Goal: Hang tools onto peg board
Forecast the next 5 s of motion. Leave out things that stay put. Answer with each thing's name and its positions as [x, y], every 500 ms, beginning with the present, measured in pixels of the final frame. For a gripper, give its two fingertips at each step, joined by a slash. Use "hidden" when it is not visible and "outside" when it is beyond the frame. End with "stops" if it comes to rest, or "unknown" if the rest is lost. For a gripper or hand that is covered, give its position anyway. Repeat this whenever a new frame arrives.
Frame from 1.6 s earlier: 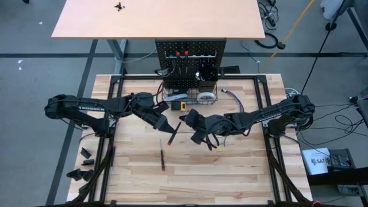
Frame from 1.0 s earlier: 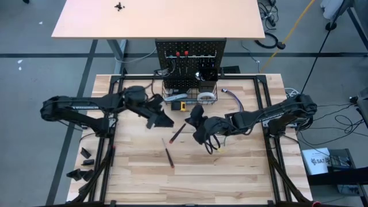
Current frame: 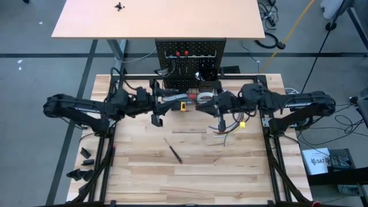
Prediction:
black screwdriver with red cap: [197, 105] [192, 106] [187, 106] [186, 105] [183, 105] [182, 102] [184, 81] [193, 67] [195, 58] [195, 56] [195, 55]
robot's left gripper: [177, 92]/[178, 101] [186, 98]/[186, 107] [184, 98]/[184, 108] [184, 92]/[185, 101] [185, 93]/[185, 102] [186, 95]/[186, 97] [184, 68]/[185, 69] [201, 54]/[203, 55] [198, 44]/[200, 45] stops
robot's right gripper: [196, 108]/[196, 108] [188, 112]/[188, 112] [188, 111]/[188, 111] [186, 110]/[186, 110] [186, 108]/[186, 108] [187, 108]/[187, 105] [212, 98]/[215, 89] [232, 86]/[237, 78] [233, 88]/[238, 81] [234, 85]/[239, 77] [235, 83]/[240, 76]

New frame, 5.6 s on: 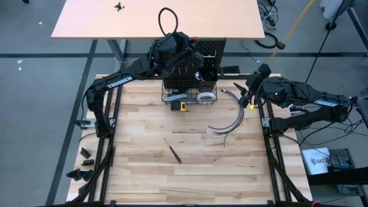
black screwdriver with red cap: [193, 52] [195, 53] [194, 62] stops
black screwdriver with red cap: [112, 162] [112, 162] [112, 162] [112, 162] [112, 162] [112, 162] [112, 162] hidden hidden hidden [156, 181]
robot's left gripper: [197, 39]/[199, 40] [199, 40]/[201, 41] [197, 39]/[202, 42] [195, 35]/[201, 39] [175, 75]/[177, 82] [142, 122]/[145, 128] [120, 151]/[121, 157] [112, 155]/[112, 159] [111, 155]/[111, 160] [114, 159]/[114, 164] [133, 152]/[134, 156]
robot's right gripper: [234, 83]/[239, 76] [234, 83]/[239, 76] [234, 83]/[238, 76] [234, 83]/[238, 76] [217, 94]/[219, 86] [187, 111]/[188, 104] [180, 122]/[180, 115] [180, 123]/[180, 116] [179, 123]/[180, 116] [179, 123]/[180, 116] [179, 118]/[180, 110]

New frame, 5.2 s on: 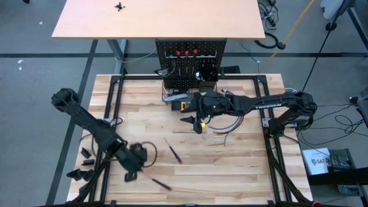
black screwdriver with red cap: [156, 181] [150, 195] [142, 198] [137, 198] [136, 201] hidden hidden hidden [148, 177] [145, 171] [143, 168]
robot's left gripper: [142, 165]/[142, 170] [149, 181]/[147, 185] [154, 175]/[152, 179] [145, 174]/[145, 178] outside outside outside [165, 183]/[165, 183] [154, 173]/[154, 174] [151, 159]/[155, 165] [149, 153]/[152, 157]
robot's right gripper: [180, 119]/[181, 112] [183, 128]/[184, 121] [185, 130]/[185, 123] [186, 133]/[186, 126] [185, 148]/[184, 140] [181, 163]/[181, 156] [184, 169]/[184, 161] [186, 169]/[186, 162] [193, 179]/[192, 171] [194, 178]/[194, 170] [195, 176]/[195, 168]

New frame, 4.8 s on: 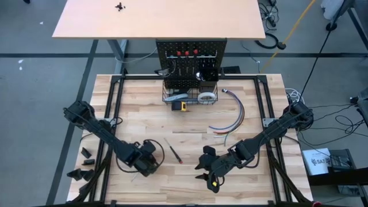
black screwdriver with red cap: [143, 168] hidden [159, 147] [174, 99] [191, 58] [197, 46] [201, 40] [204, 43] [206, 47] [206, 48] [206, 50]
robot's left gripper: [149, 154]/[155, 160] [150, 153]/[151, 154] [165, 144]/[166, 145] [177, 92]/[179, 93] [193, 40]/[195, 42] [205, 29]/[207, 30] [206, 27]/[207, 28] [208, 29]/[210, 31] [209, 32]/[211, 33] [210, 34]/[211, 36] [210, 37]/[211, 38]
robot's right gripper: [195, 177]/[195, 169] [195, 175]/[195, 167] [201, 167]/[202, 160] [217, 128]/[219, 120] [233, 84]/[238, 77] [228, 82]/[233, 75] [227, 79]/[232, 73] stops

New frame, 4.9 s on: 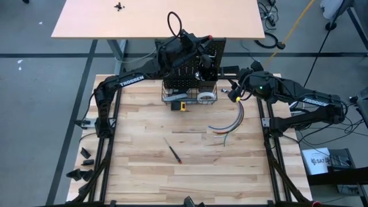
black screwdriver with red cap: [206, 50] [206, 52] [205, 59] [203, 62] stops
robot's left gripper: [210, 37]/[212, 38] [209, 37]/[211, 38] [205, 35]/[209, 39] [202, 32]/[207, 37] [190, 34]/[194, 40] [170, 72]/[173, 78] [164, 109]/[164, 115] [162, 144]/[160, 149] [171, 151]/[168, 155] [176, 151]/[173, 155] [174, 155]/[173, 156]
robot's right gripper: [227, 78]/[232, 72] [227, 79]/[233, 72] [227, 79]/[232, 72] [227, 78]/[233, 72] [219, 83]/[223, 76] [203, 99]/[204, 92] [187, 116]/[188, 110] [177, 153]/[179, 148] [181, 167]/[183, 161] [183, 170]/[185, 165] [185, 173]/[187, 167]

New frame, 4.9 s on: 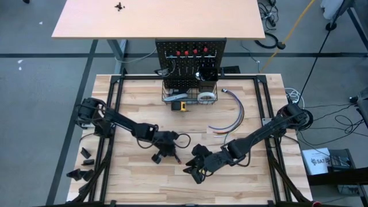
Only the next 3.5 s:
black screwdriver with red cap: [172, 151] [176, 149] [177, 139] [173, 127] [175, 126] [178, 128] [179, 128] [181, 128]
robot's left gripper: [175, 153]/[172, 156] [179, 153]/[178, 154] [180, 137]/[179, 138] [174, 121]/[174, 122] [175, 127]/[175, 128] [180, 128]/[180, 129] stops
robot's right gripper: [183, 171]/[186, 165] [186, 176]/[189, 171] [186, 171]/[187, 165] [185, 143]/[185, 135] [183, 129]/[185, 119] [182, 125]/[183, 115] [181, 125]/[183, 116] [182, 124]/[182, 121]

